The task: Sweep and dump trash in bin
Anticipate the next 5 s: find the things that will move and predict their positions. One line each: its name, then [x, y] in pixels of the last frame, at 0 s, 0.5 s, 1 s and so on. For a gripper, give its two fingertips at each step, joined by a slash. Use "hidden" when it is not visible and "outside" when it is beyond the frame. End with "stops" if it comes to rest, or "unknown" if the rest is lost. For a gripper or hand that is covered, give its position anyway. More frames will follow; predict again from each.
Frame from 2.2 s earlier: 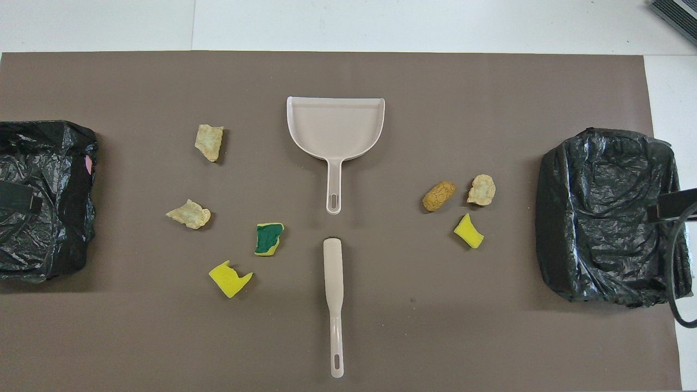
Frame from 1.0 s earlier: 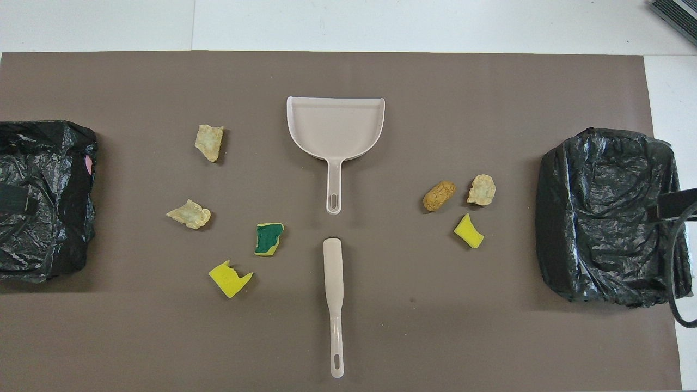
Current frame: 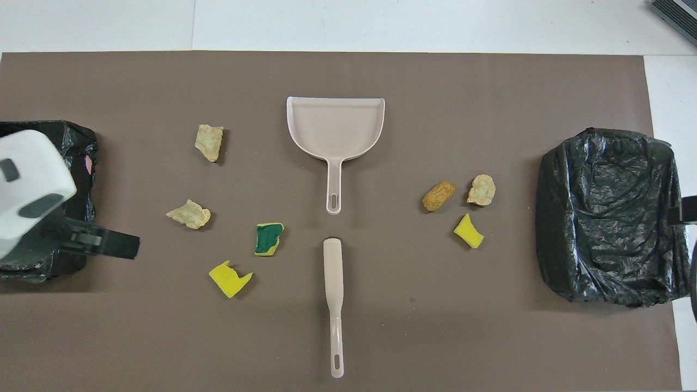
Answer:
beige hand brush: [334, 307] [334, 307] [334, 307] [334, 307] [334, 307] [332, 311] [284, 309] [238, 287] [195, 263] [142, 237] [139, 188]
green and yellow sponge piece: [269, 238] [269, 238] [269, 238] [269, 238] [269, 238] [269, 238] [269, 238] [250, 226] [229, 212] stops
large yellow sponge piece: [230, 280] hidden [230, 280] [230, 280] [230, 280] [230, 280] [230, 280] [220, 278] [210, 275] stops
robot's left gripper: [135, 248]/[73, 237] [292, 314]/[240, 306] [350, 334]/[304, 330] [354, 331]/[315, 328] [349, 338]/[327, 336] [341, 341]/[329, 339] [290, 343]/[277, 341] [226, 295]/[213, 295] [195, 294]/[180, 294] [142, 273]/[128, 273] [135, 224]/[121, 223]
robot's right gripper: outside/[673, 217] outside/[636, 238] [621, 185]/[564, 184] [494, 137]/[447, 132] [413, 163]/[369, 157] [385, 168]/[343, 163] [379, 165]/[339, 160] [359, 174]/[320, 171] [345, 187]/[323, 187] [344, 183]/[330, 183] [362, 179]/[349, 184]

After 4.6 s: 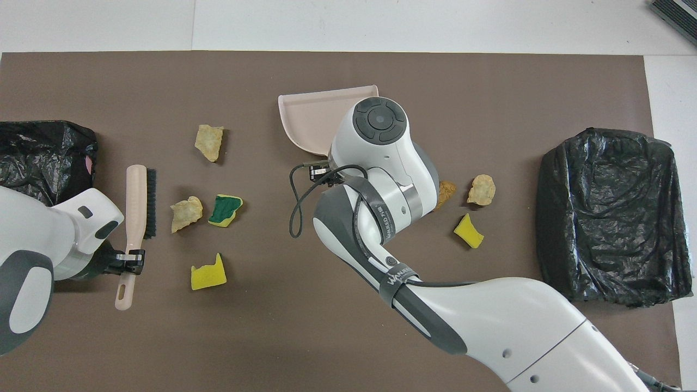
beige dustpan: [331, 132] [329, 131] [335, 197] [345, 222] [353, 243] [350, 237] [344, 235] stops
beige hand brush: [134, 233] [139, 181] [156, 134] [166, 147] [175, 166] [175, 210] [143, 223] [111, 275] [176, 278] [262, 270] [291, 291]
pale bread chunk: [209, 142] [209, 142] [209, 142] [216, 156] [224, 176] [236, 222] [236, 222] [236, 222] [243, 220] [293, 213] [350, 232]
bread piece with orange crust: [186, 213] [186, 213] [186, 213] [186, 213] [186, 215] [186, 230] [185, 247] [186, 247] [203, 247] [287, 245] [324, 256]
green and yellow sponge piece: [225, 210] [225, 210] [225, 210] [225, 210] [225, 216] [223, 250] [224, 252] [225, 252] [237, 253] [308, 260] [348, 263]
large yellow sponge piece: [208, 274] [208, 274] [208, 274] [208, 274] [208, 276] [206, 285] [206, 286] [206, 286] [206, 286] hidden [224, 289]
robot's left gripper: [138, 269]/[124, 270] [136, 213]/[123, 211] [141, 166]/[130, 160] [146, 159]/[137, 151] [142, 181]/[137, 171] [143, 226]/[140, 215] [117, 252]/[106, 244] [103, 311]/[88, 312] [188, 305]/[175, 308] [272, 300]/[261, 300] [302, 321]/[289, 319]
robot's right gripper: [344, 181]/[331, 182] [370, 182]/[357, 188] [398, 220]/[393, 233] [413, 241]/[410, 255] [420, 247]/[418, 260] [414, 244]/[411, 258] [408, 242]/[405, 255] stops

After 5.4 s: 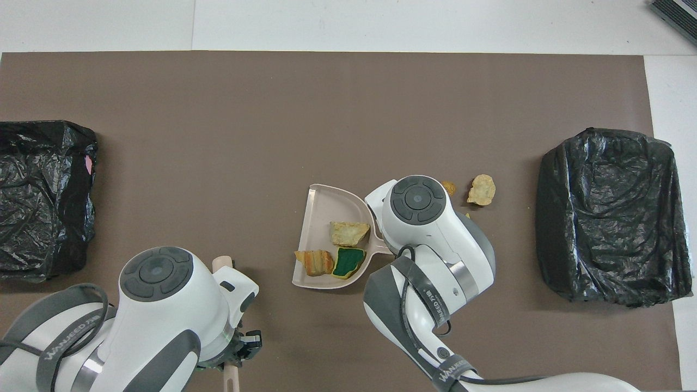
beige dustpan: [341, 238] [341, 243] [341, 243] [341, 243] [341, 243] [345, 237] [388, 212] [458, 176] [564, 174] [658, 198] [689, 217]
beige hand brush: [228, 327] [207, 353] [231, 313] [288, 287] [297, 289] [279, 300] [286, 317] [309, 342] [317, 355] stops
pale bread chunk: [350, 233] [346, 235] [346, 235] [347, 235] [347, 233] [350, 228] [394, 205] [466, 172] [571, 172] [665, 196] [693, 214]
bread piece with orange crust: [315, 261] [316, 267] [316, 267] [321, 266] [327, 268] [327, 267] [362, 242] [423, 207] [522, 203] [626, 230] [671, 251]
green and yellow sponge piece: [348, 262] [350, 265] [350, 265] [351, 264] [353, 261] [357, 256] [398, 234] [464, 205] [566, 206] [663, 233] hidden
large yellow sponge piece: hidden [224, 289] [234, 267] [300, 243] [317, 243] [315, 242] [355, 214] [421, 174] [525, 168] [628, 196] [660, 218]
robot's left gripper: [240, 358]/[226, 361] [223, 385]/outside [255, 333]/[244, 341] [314, 309]/[303, 313] [314, 320]/[302, 322] [288, 329]/[275, 331] [285, 339]/[272, 341] [324, 381]/[312, 384] outside outside [337, 356]/[302, 362]
robot's right gripper: [403, 243]/[401, 257] [402, 238]/[401, 251] [402, 238]/[402, 251] [402, 238]/[402, 251] [402, 238]/[402, 251] [404, 236]/[403, 249] [419, 223]/[417, 236] [508, 195]/[502, 209] [649, 205]/[644, 219] outside outside

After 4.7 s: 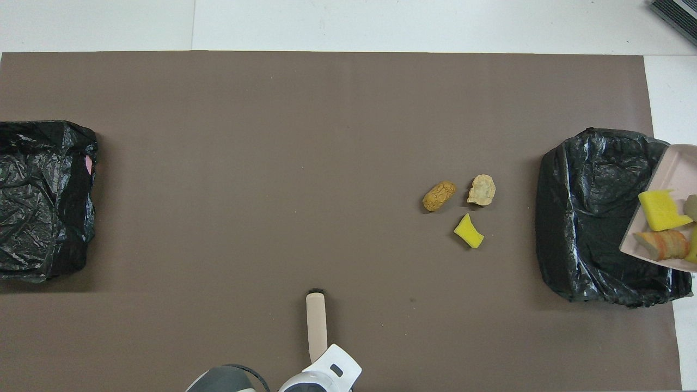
beige dustpan: [686, 209] [690, 222] [691, 228] [690, 228] [689, 223] [690, 220] [671, 195] [602, 156] [498, 138] [385, 157] [320, 163]
pale bread chunk: [693, 206] [693, 220] [672, 224] [655, 226] [648, 225] [648, 225] hidden hidden hidden [648, 225] [648, 225]
bread piece with orange crust: [662, 244] [677, 257] [650, 258] [634, 260] [634, 260] [635, 260] [636, 259] hidden hidden [636, 259] [636, 259]
green and yellow sponge piece: [695, 246] hidden hidden [677, 252] [659, 254] [627, 257] [604, 259] [604, 259] hidden [604, 259] [604, 259]
large yellow sponge piece: [663, 210] [658, 223] [636, 227] [623, 229] [622, 229] [622, 229] [622, 229] [622, 229] hidden [622, 229] [622, 229]
robot's left gripper: [329, 391]/outside [329, 319]/[285, 323] [246, 235]/[190, 232] [128, 190]/[60, 188] [80, 195]/[12, 191] [80, 193]/[11, 189] [75, 190]/[6, 186] stops
robot's right gripper: outside outside outside outside outside outside outside [686, 206]/[669, 217] [529, 210]/[511, 213] [380, 219]/[364, 218] [315, 221]/[301, 221]

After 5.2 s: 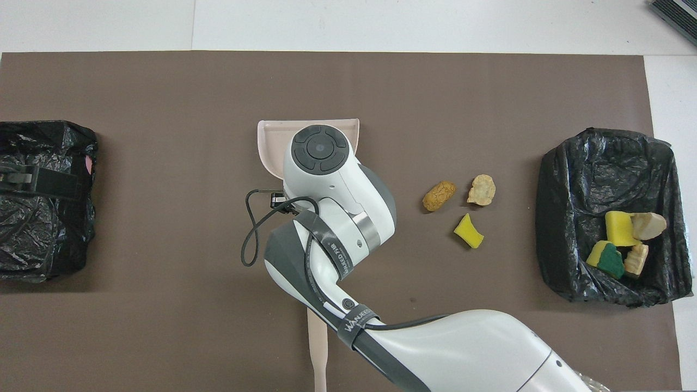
beige dustpan: [308, 161] [308, 161] [308, 161] [308, 161] [308, 161] [308, 161] [308, 161] [308, 159] [308, 155] [289, 173] [296, 194]
beige hand brush: [318, 354] [318, 354] [318, 354] [318, 354] [318, 354] [318, 354] [318, 354] [326, 356] [337, 358] [402, 348] [498, 259]
robot's left gripper: [73, 191]/[3, 187] [73, 191]/[4, 187] [74, 192]/[5, 188] [105, 177]/[40, 173] [228, 166]/[173, 160] [316, 181]/[273, 179] [321, 200]/[281, 198] [318, 205]/[294, 203] [298, 203]/[285, 199] [239, 205]/[232, 192] [236, 209]/[234, 195]
robot's right gripper: [313, 213]/[299, 212] [314, 209]/[297, 209] [342, 220]/[298, 219] [362, 298]/[312, 298] [358, 376]/[311, 380] [343, 390]/outside outside outside outside outside [521, 302]/[506, 304]

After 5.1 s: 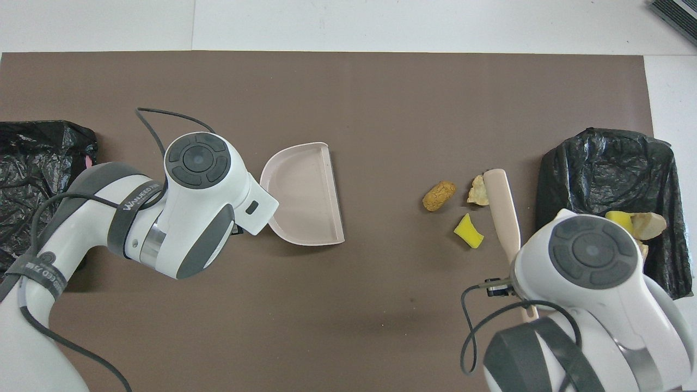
beige dustpan: [297, 197] [304, 210] [308, 215] [311, 220] [311, 223] [311, 223] [311, 223] [311, 223] [311, 223] [309, 221] [302, 218]
beige hand brush: [512, 245] [512, 207] [475, 220] [413, 231] [376, 229] [428, 214] [491, 216] [459, 237] [379, 261] [342, 254] [357, 253]
brown nugget: [439, 196] [439, 196] [439, 196] [387, 209] [354, 215] [350, 215] [351, 215] [345, 214] [335, 212] [304, 210] [297, 205]
small pale food scrap: [481, 189] [481, 189] [477, 191] [460, 189] [459, 189] [457, 190] [456, 191] [420, 199] [355, 215] [321, 211] [339, 209]
small yellow sponge piece: [468, 231] [468, 231] [466, 230] [420, 239] hidden [404, 244] [404, 244] [384, 245] [348, 247] [313, 244] [307, 242]
robot's left gripper: [238, 210]/[236, 196] [247, 224]/[246, 210] [252, 232]/[250, 219] [254, 239]/[252, 226] [254, 241]/[252, 227] [254, 241]/[252, 227] [254, 240]/[252, 226] [255, 240]/[252, 226] [255, 240]/[252, 226] [254, 237]/[252, 223] [238, 224]/[237, 210]
robot's right gripper: [529, 285]/[514, 287] [530, 237]/[517, 239] [487, 251]/[475, 252] [416, 269]/[405, 269] [367, 272]/[357, 271] [441, 253]/[429, 253] [524, 246]/[512, 249] [482, 272]/[471, 275] [391, 296]/[380, 298] [349, 293]/[337, 293] [391, 303]/[378, 303]

